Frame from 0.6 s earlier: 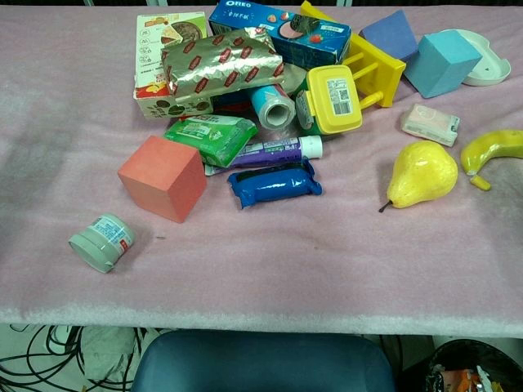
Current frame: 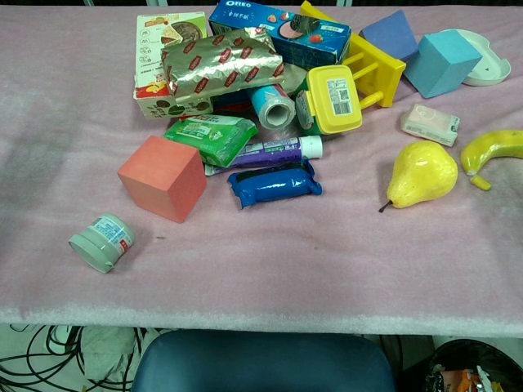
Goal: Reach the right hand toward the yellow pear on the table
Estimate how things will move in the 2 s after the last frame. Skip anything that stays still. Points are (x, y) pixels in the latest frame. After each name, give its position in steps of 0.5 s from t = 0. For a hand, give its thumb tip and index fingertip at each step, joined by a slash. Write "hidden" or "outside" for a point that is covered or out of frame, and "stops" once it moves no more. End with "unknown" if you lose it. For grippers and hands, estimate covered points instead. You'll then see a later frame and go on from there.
yellow pear: (422, 174) (422, 174) (422, 174) (422, 174) (431, 160)
robot hand: outside outside (428, 204)/(386, 92) (418, 207)/(385, 127) (413, 198)/(396, 147)

